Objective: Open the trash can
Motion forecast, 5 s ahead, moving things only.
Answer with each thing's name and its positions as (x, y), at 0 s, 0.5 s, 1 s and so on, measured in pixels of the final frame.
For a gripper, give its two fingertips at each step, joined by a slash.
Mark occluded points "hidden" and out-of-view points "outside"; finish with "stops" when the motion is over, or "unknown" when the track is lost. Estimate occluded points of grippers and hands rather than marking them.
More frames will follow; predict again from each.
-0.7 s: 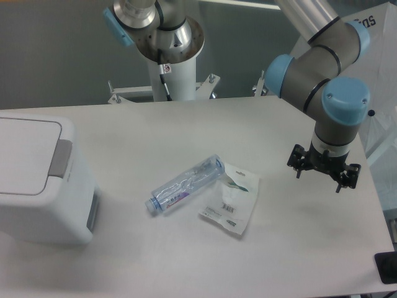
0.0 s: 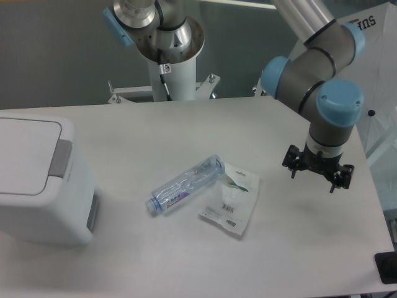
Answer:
gripper: (333, 190)/(296, 176) (322, 188)/(285, 177) (276, 192)/(239, 182) (228, 203)/(186, 195) (171, 189)/(123, 181) (126, 179)/(77, 168) (116, 173)/(69, 161) (116, 174)/(69, 163) (117, 175)/(71, 164) (113, 171)/(66, 159) (108, 171)/(61, 159)

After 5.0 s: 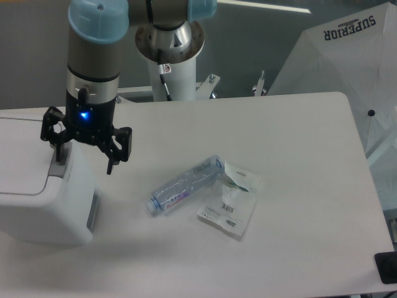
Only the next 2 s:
gripper: (108, 171)/(61, 159) (109, 174)/(63, 163) (109, 175)/(63, 163) (163, 179)/(116, 173) (261, 188)/(219, 184)

